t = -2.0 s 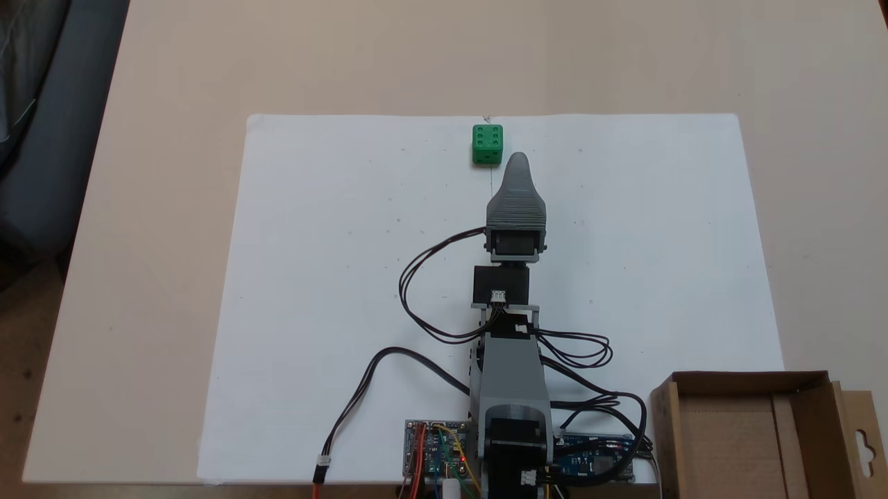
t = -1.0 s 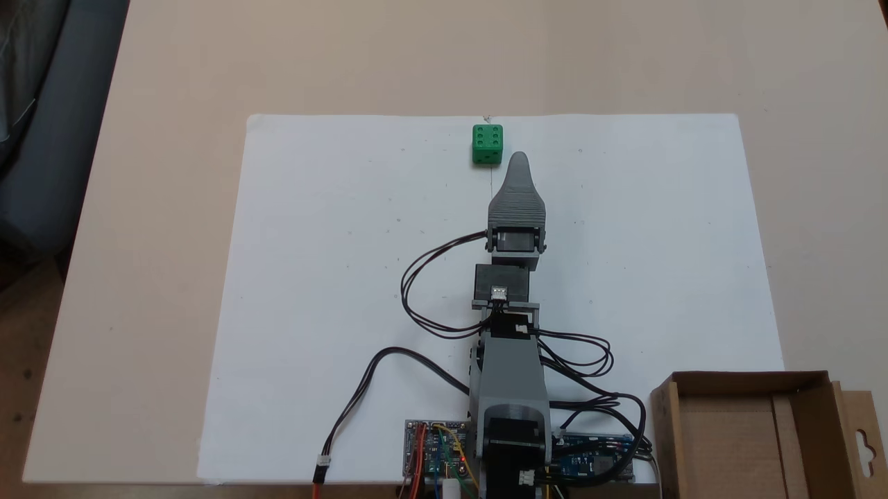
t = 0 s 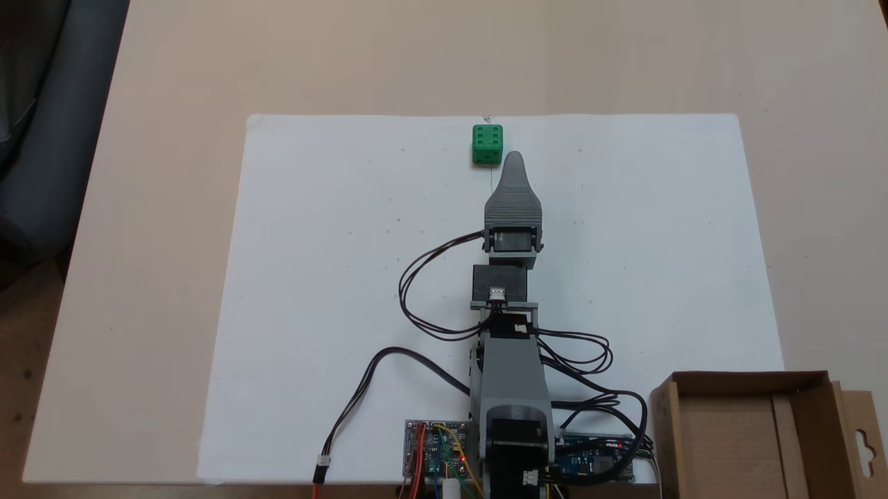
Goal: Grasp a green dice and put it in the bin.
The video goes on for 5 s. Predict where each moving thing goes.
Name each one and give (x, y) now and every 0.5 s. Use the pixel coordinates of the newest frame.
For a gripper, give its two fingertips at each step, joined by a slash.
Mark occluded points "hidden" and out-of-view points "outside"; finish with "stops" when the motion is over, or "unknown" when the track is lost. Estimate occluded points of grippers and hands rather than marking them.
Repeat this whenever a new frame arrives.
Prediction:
gripper: (515, 155)/(511, 159) (516, 155)/(512, 159) (516, 157)/(512, 158) (522, 73)/(518, 88) outside/(535, 39) outside/(508, 41) (503, 26)/(501, 80) (506, 20)/(499, 71) (502, 35)/(495, 83) (497, 38)/(491, 86) (490, 44)/(485, 90)

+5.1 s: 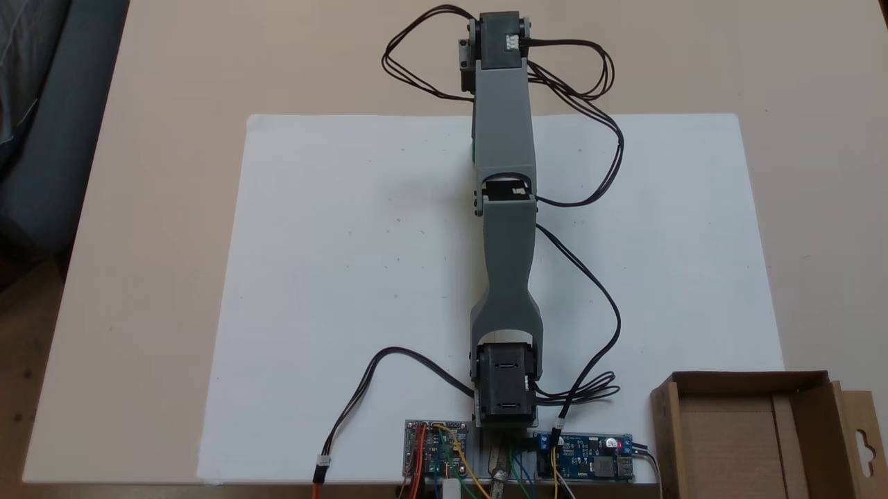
gripper: (490, 49)/(485, 94) (483, 66)/(479, 109) (481, 72)/(477, 114) (480, 70)/(476, 111) (481, 78)/(477, 117) (480, 86)/(477, 120) (485, 86)/(480, 120) (484, 94)/(482, 115) (527, 96)/(521, 117) (671, 78)/(652, 105) (849, 243)/(816, 261)

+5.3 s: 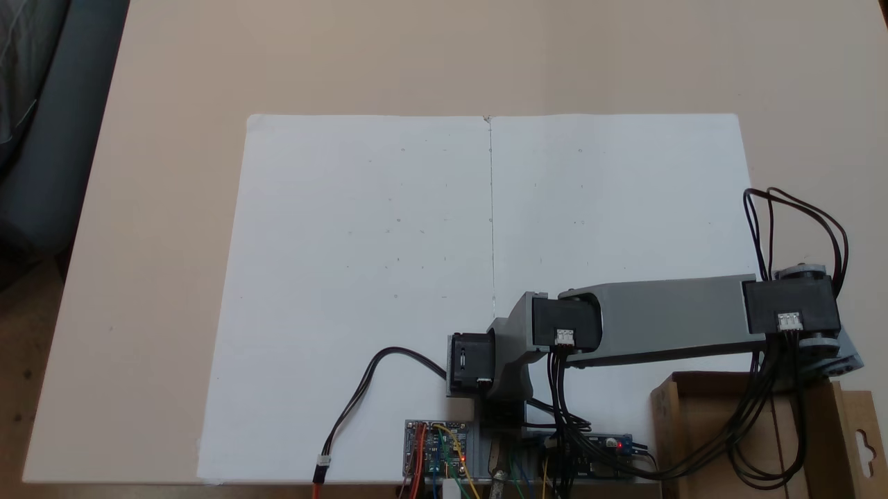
gripper: outside/(871, 337) (858, 391)/(826, 404) (865, 387)/(818, 407) (878, 384)/(821, 404) (826, 171)/(769, 208) outside/(584, 43) (494, 3)/(493, 57) (506, 82)/(504, 124) (511, 163)/(507, 196) (514, 150)/(511, 165) (518, 161)/(514, 158)

